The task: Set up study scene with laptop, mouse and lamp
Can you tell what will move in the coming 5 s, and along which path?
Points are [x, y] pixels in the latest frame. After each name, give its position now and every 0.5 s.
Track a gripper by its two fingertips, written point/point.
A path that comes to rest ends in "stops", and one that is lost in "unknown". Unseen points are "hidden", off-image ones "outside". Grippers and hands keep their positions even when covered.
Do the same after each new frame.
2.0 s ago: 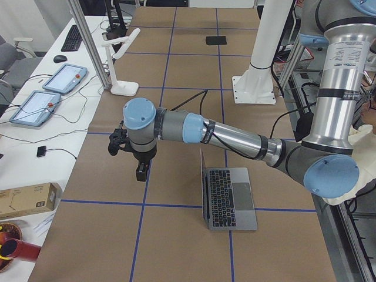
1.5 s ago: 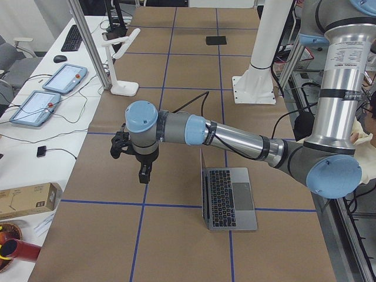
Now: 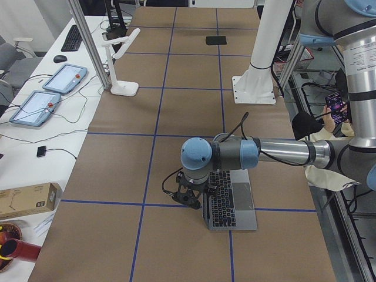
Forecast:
grey laptop: [227, 196] [227, 196] [227, 196] [225, 195] [219, 193] [213, 190] [198, 173] [175, 143] [168, 121] [166, 109] [161, 103]
robot's left gripper: [208, 195]/[187, 187] [207, 200]/[186, 194] [215, 206]/[193, 200] [217, 211]/[199, 207] [200, 201]/[197, 201] [190, 188]/[188, 188] [171, 161]/[170, 161] [151, 125]/[150, 125] [150, 96]/[149, 95] [147, 86]/[146, 85] [141, 84]/[140, 84]
robot's right gripper: [193, 5]/[193, 2] [196, 6]/[195, 3] [197, 6]/[197, 3] [198, 6]/[197, 3] [198, 6]/[198, 3] [199, 6]/[199, 3] [202, 7]/[202, 4] [205, 8]/[205, 5] stops

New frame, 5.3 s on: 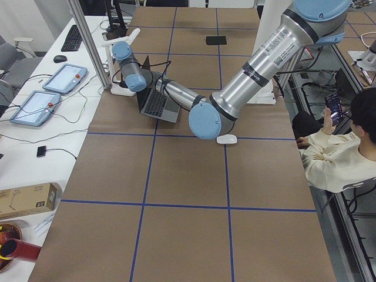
grey laptop: [158, 99] [154, 96] [152, 97] [149, 98] stops
robot's left gripper: [140, 83]/[139, 83] [136, 83]/[135, 82] [132, 89]/[131, 89] [134, 92]/[127, 89] [138, 95]/[123, 87] [131, 105]/[117, 93] [131, 134]/[124, 118] [127, 153]/[124, 134] [126, 160]/[125, 140] [131, 160]/[131, 141] [130, 162]/[131, 142]
robot's right gripper: [207, 8]/[207, 6] [207, 8]/[207, 6] [207, 9]/[207, 6] [207, 9]/[207, 6] [206, 9]/[206, 7] [203, 9]/[204, 6] [201, 10]/[202, 7] [203, 15]/[205, 15] [209, 23]/[210, 23] [212, 30]/[213, 30] [215, 35]/[215, 34]

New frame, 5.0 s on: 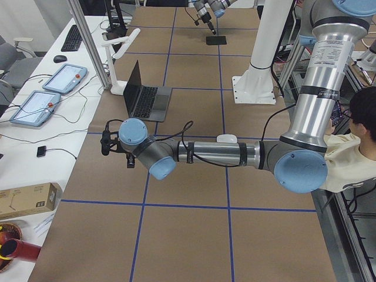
robot's right gripper: [216, 35]/[216, 34] [216, 37]/[216, 36] [216, 39]/[215, 38] [215, 40]/[215, 40] [214, 40]/[214, 40] [213, 40]/[213, 40] [214, 41]/[214, 41] stops

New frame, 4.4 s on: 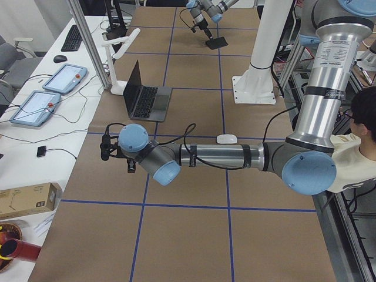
black mouse pad: [217, 43] [217, 44] [218, 44] [218, 44] [214, 43] [209, 41] [196, 35] [182, 29] [177, 30] [176, 35] [173, 45]
robot's right gripper: [213, 41]/[211, 40] [213, 42]/[212, 41] [213, 43]/[213, 43] [213, 43]/[213, 43] [212, 43]/[212, 43] [205, 37]/[205, 37] [195, 30]/[195, 30] [179, 24]/[179, 24] [173, 23]/[173, 23] [174, 30]/[174, 30] [170, 32]/[170, 32]

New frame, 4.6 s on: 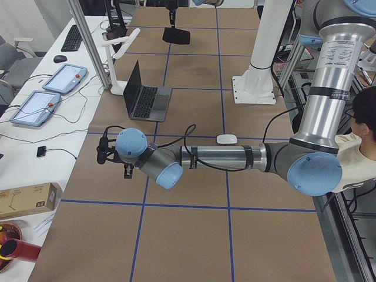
black mouse pad: [176, 36] [172, 48] [168, 61] [166, 70] stops
robot's left gripper: [128, 171]/[131, 149] [128, 171]/[131, 150] [128, 172]/[131, 150] [129, 172]/[131, 150] [134, 161]/[134, 141] [154, 135]/[152, 117] [174, 125]/[170, 110] [195, 134]/[192, 121] [210, 139]/[208, 126] [220, 144]/[219, 132] [224, 144]/[223, 132]
robot's right gripper: [174, 31]/[174, 31] [168, 33]/[168, 33] [161, 36]/[162, 35] [160, 38]/[162, 32] [165, 32]/[166, 25] [177, 26]/[176, 19] [187, 21]/[185, 14] [194, 17]/[191, 10] stops

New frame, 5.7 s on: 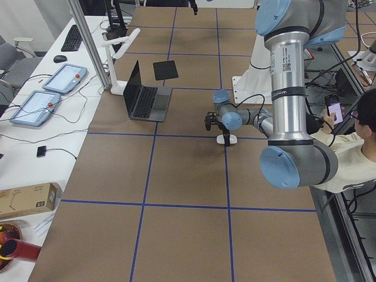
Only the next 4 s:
white computer mouse: [227, 139] [227, 135] [227, 131] [219, 118] [204, 98] [192, 84] [183, 75] [173, 65] [168, 67]
robot's left gripper: [228, 147]/[227, 135] [228, 146]/[227, 139] [228, 139]/[228, 131] [219, 120]/[219, 112] [203, 102]/[203, 94] [190, 86]/[191, 79] [180, 74]/[180, 67] [174, 70]/[174, 63] [170, 71]/[170, 65]
robot's right gripper: [196, 16]/[192, 9] [196, 15]/[192, 8] [196, 15]/[192, 8] [196, 15]/[193, 8] [195, 14]/[193, 8] [195, 12]/[193, 7] [193, 12]/[191, 7] [190, 12]/[188, 6] [189, 12]/[187, 6]

